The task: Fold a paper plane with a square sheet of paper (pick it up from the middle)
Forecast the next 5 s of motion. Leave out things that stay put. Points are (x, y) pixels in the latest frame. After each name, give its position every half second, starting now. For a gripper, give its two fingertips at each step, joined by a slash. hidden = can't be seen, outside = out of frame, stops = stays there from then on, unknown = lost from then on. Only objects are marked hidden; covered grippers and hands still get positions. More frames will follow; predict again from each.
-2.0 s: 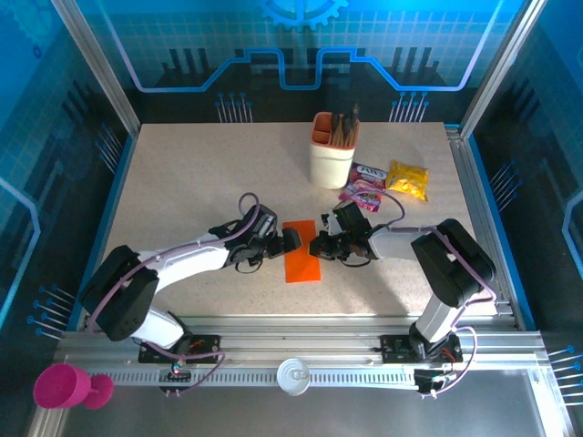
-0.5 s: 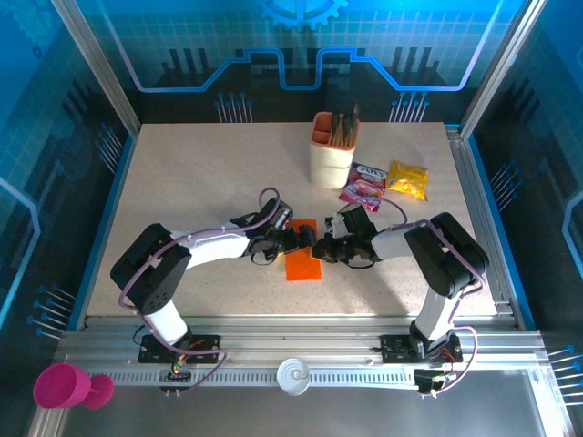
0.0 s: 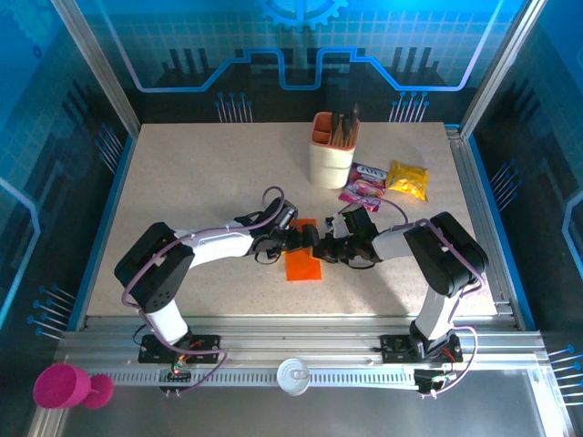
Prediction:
robot's left gripper: (286, 249)/(314, 240) (284, 250)/(312, 241) (290, 248)/(317, 240) (294, 248)/(320, 240) (290, 244)/(307, 240) (293, 239)/(307, 237) (294, 239)/(302, 238) (300, 239)/(300, 239) (290, 255)/(290, 255) (289, 253)/(290, 252) (298, 246)/(299, 245)
robot's right gripper: (311, 255)/(311, 256) (311, 256)/(312, 256) (311, 255)/(312, 255) (312, 255)/(312, 256) (312, 255)/(312, 256) (312, 256)/(312, 256) (312, 256)/(312, 256) (315, 256)/(315, 256) (300, 270)/(309, 266) (305, 264)/(318, 257) (297, 273)/(312, 263)

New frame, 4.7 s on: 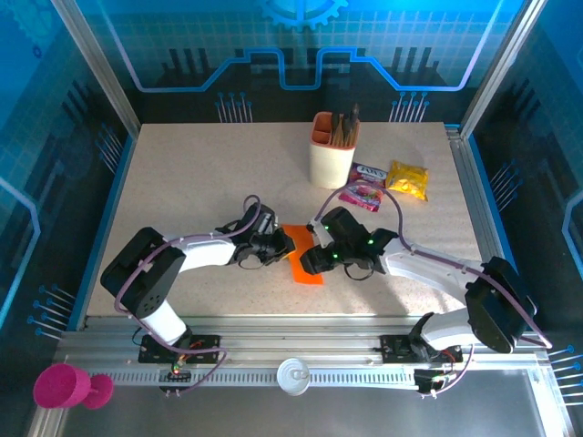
robot's left gripper: (293, 251)/(294, 249) (297, 248)/(298, 247) (298, 246)/(298, 246) (297, 248)/(298, 247) (285, 240)/(295, 235) (307, 226)/(311, 224) (307, 238)/(308, 238) stops
robot's right gripper: (304, 262)/(318, 255) (295, 279)/(310, 267) (298, 281)/(309, 272) (305, 277)/(305, 276) (303, 273)/(303, 273) (301, 277)/(301, 276) (302, 273)/(303, 273) (306, 260)/(306, 260) (310, 257)/(310, 257) (309, 255)/(309, 254) (313, 262)/(313, 261)

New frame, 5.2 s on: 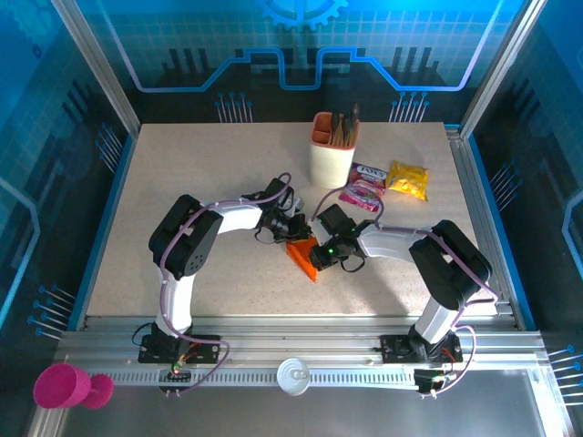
robot's left gripper: (307, 239)/(307, 239) (307, 239)/(307, 239) (307, 239)/(307, 239) (305, 235)/(306, 235) (302, 229)/(302, 229) (300, 233)/(300, 233) (301, 233)/(301, 233) (301, 233)/(301, 233) (301, 233)/(301, 233) (298, 226)/(298, 226) (303, 249)/(304, 249)

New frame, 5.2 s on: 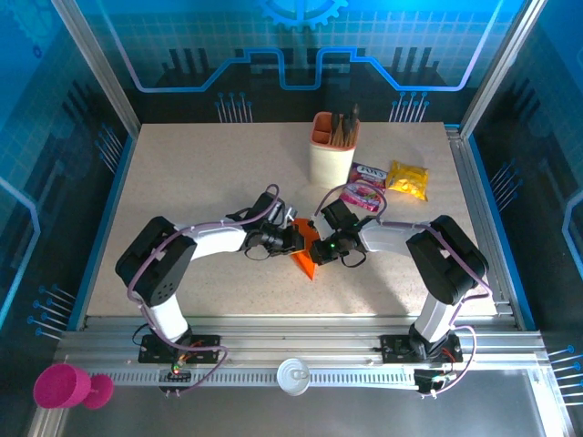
robot's left gripper: (304, 248)/(304, 248) (300, 254)/(300, 254) (300, 254)/(300, 254) (301, 254)/(301, 254) (301, 254)/(301, 254) (300, 254)/(300, 254) (292, 251)/(292, 251) (271, 242)/(271, 242) (299, 254)/(299, 254) (292, 248)/(293, 248) (290, 261)/(290, 261)
robot's right gripper: (313, 258)/(313, 258) (312, 258)/(313, 258) (312, 257)/(313, 256) (307, 262)/(307, 262) (300, 270)/(300, 269) (305, 272)/(305, 272) (307, 271)/(307, 271) (307, 271)/(307, 271) (306, 271)/(307, 271) (324, 263)/(325, 263) (314, 264)/(315, 264)

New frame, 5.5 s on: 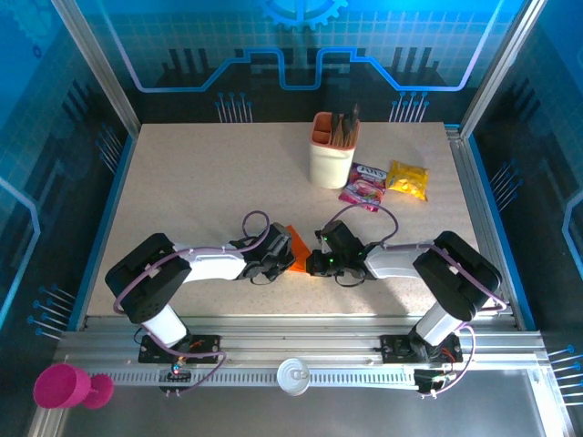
robot's left gripper: (289, 261)/(289, 261) (289, 256)/(289, 256) (294, 264)/(294, 264) (294, 265)/(294, 265) (294, 265)/(294, 265) (293, 266)/(293, 266) (294, 266)/(294, 266) (291, 266)/(291, 266) (290, 267)/(291, 267) (307, 252)/(307, 252) (312, 260)/(312, 260)
robot's right gripper: (308, 267)/(308, 267) (308, 267)/(308, 267) (308, 266)/(308, 266) (310, 258)/(311, 258) (303, 268)/(303, 268) (311, 269)/(311, 269) (331, 260)/(332, 260) (342, 259)/(343, 259) (321, 259)/(321, 259) stops

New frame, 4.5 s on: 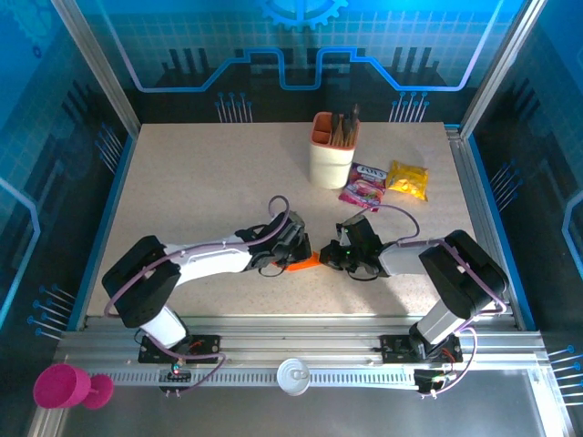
orange folded paper sheet: (291, 251) (291, 251) (291, 251) (291, 250) (299, 250) (301, 249) (300, 249) (299, 246) (298, 241) stops
robot's left gripper: (308, 252)/(308, 252) (312, 260)/(312, 260) (309, 264)/(309, 264) (285, 269)/(285, 269) (281, 245)/(281, 245) (293, 253)/(293, 253) (297, 242)/(297, 242) (293, 236)/(299, 235) (279, 263)/(293, 254) (286, 253)/(295, 246) (281, 254)/(290, 248)
robot's right gripper: (321, 259)/(321, 259) (320, 259)/(321, 259) (321, 259)/(321, 260) (322, 259)/(322, 259) (328, 261)/(328, 262) (323, 244)/(323, 244) (320, 260)/(321, 260) (318, 259)/(318, 259) (313, 256)/(314, 256) stops

